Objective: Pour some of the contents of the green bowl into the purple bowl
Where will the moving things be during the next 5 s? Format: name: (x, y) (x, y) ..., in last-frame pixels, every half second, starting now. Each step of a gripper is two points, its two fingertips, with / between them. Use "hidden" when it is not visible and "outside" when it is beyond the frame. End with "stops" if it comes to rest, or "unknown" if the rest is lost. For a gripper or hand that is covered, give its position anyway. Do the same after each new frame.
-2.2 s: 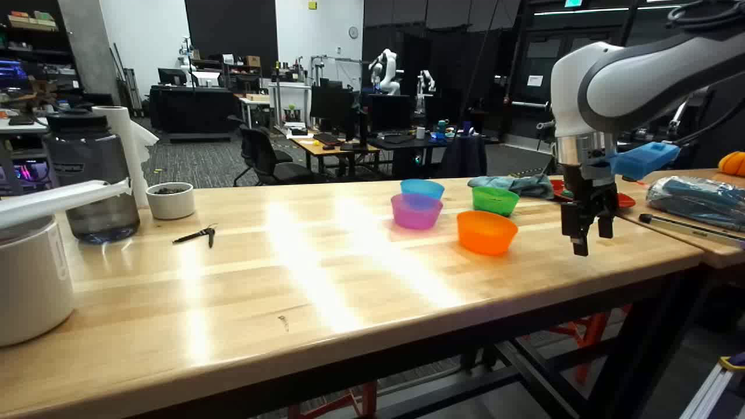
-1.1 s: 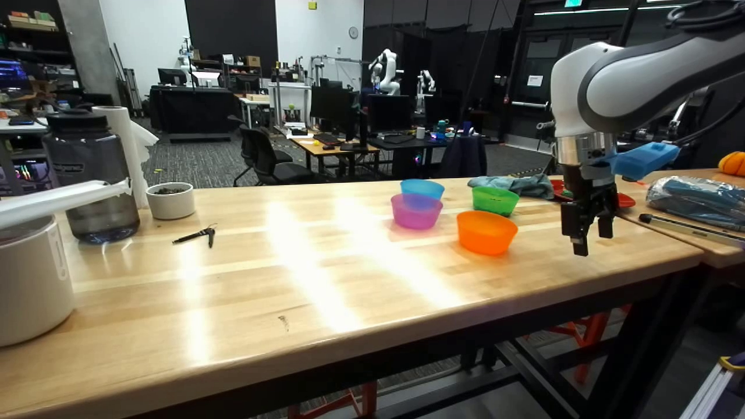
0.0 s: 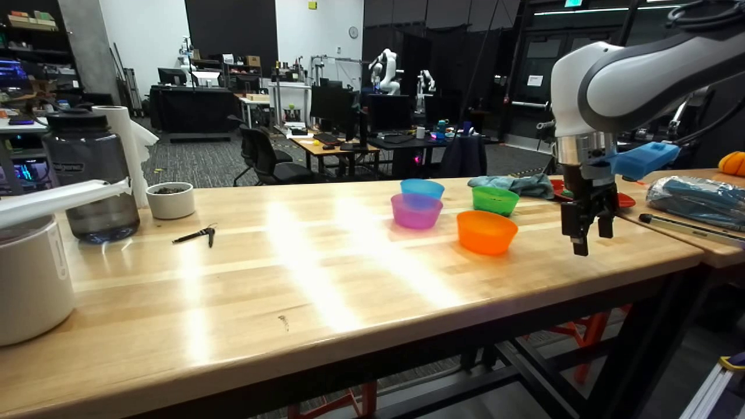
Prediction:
gripper: (604, 240)/(582, 257) (604, 240)/(582, 257) (604, 240)/(581, 256) (594, 228)/(570, 240) (575, 203)/(550, 212) (556, 186)/(532, 192) (547, 181)/(524, 187) (547, 181)/(524, 187) (547, 181)/(524, 187) (545, 182)/(522, 188) (536, 188)/(514, 193)

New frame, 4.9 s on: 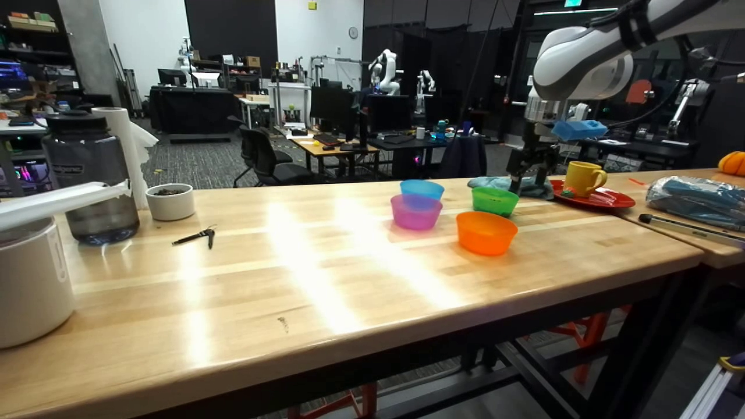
green bowl: (495, 201) (495, 201) (496, 202) (498, 203) (501, 205) (501, 204) (492, 201) (476, 190) (462, 181) (449, 177) (432, 172)
gripper: (537, 187)/(515, 192) (528, 191)/(506, 195) (520, 195)/(511, 197) (517, 202)/(514, 203) (517, 199)/(516, 199) (518, 197)/(517, 197) (510, 197)/(509, 197) (495, 185)/(494, 185) (482, 172)/(481, 172) (469, 171)/(468, 171) (452, 166)/(451, 166)

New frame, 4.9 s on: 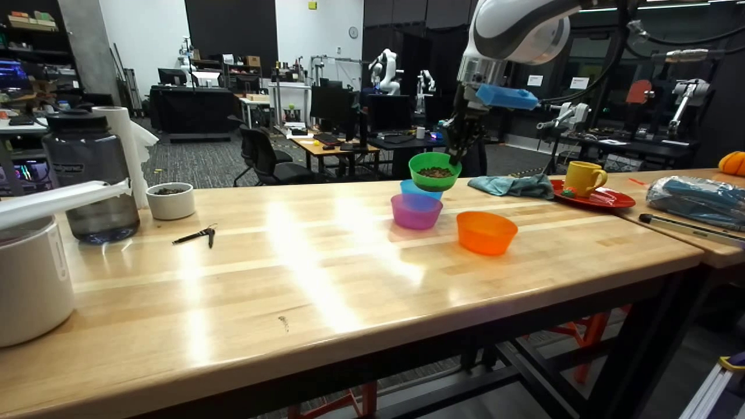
green bowl: (434, 172) (419, 170) (408, 167) (401, 166) (397, 162) (399, 161) (400, 160) (401, 160) (402, 158) stops
gripper: (454, 167)/(453, 167) (438, 165)/(437, 165) (425, 164)/(424, 164) (417, 164)/(416, 164) (413, 163)/(412, 163) (413, 160)/(412, 160) (416, 163)/(415, 162) (416, 160)/(416, 159) (419, 159)/(418, 159) (419, 157)/(418, 157) (423, 155)/(422, 155)

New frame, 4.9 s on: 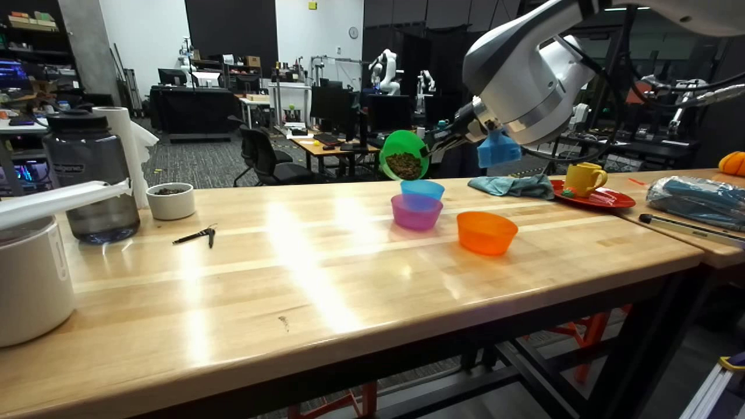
green bowl: (405, 156) (408, 154) (407, 144) (412, 154) (413, 160) (417, 151) (418, 147) (416, 149) (416, 151) (416, 145) (418, 137)
gripper: (421, 155)/(421, 155) (426, 153)/(425, 153) (425, 144)/(424, 144) (428, 154)/(427, 154) (435, 159)/(434, 159) (431, 155)/(430, 155) (438, 142)/(437, 142) (435, 142)/(434, 142) (434, 150)/(433, 150) (437, 146)/(436, 147) (437, 137)/(436, 137)

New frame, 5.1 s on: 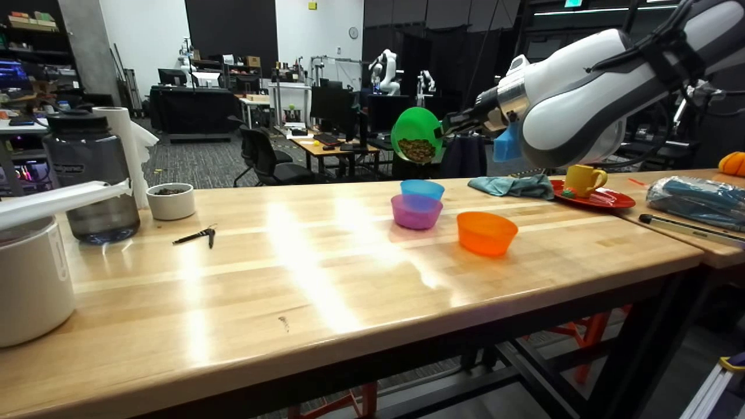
green bowl: (418, 135) (417, 139) (417, 144) (415, 148) (412, 152) (409, 152) (411, 154) (414, 146) (417, 136) (420, 125) (422, 121)
gripper: (436, 135)/(435, 135) (433, 139)/(432, 139) (435, 140)/(434, 141) (433, 148)/(432, 148) (431, 152)/(430, 152) (427, 152)/(426, 152) (428, 152)/(427, 152) (429, 161)/(428, 161) (430, 139)/(429, 139) (439, 129)/(438, 129) (441, 125)/(440, 124)

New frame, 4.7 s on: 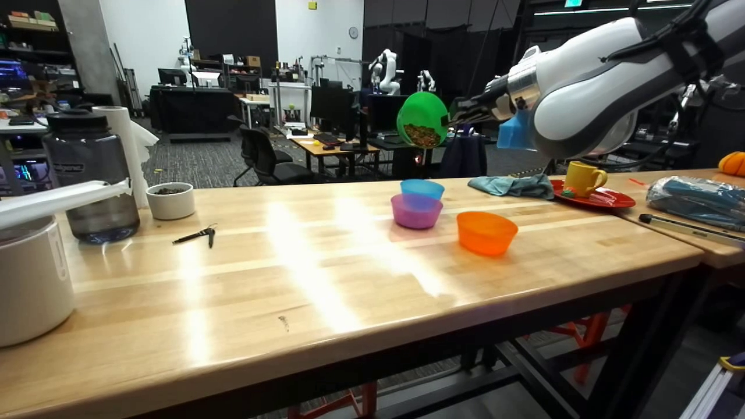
green bowl: (423, 120) (422, 122) (421, 143) (424, 167) (434, 165) (465, 163) (485, 166) (487, 172) (483, 175) (476, 177) (475, 179)
gripper: (442, 124)/(441, 123) (441, 126)/(440, 125) (440, 134)/(439, 134) (442, 175)/(440, 175) (450, 162)/(449, 162) (480, 158)/(479, 158) (499, 162)/(498, 162) (503, 166)/(502, 165) (499, 169)/(498, 169) (494, 175)/(493, 175) (493, 177)/(492, 176)

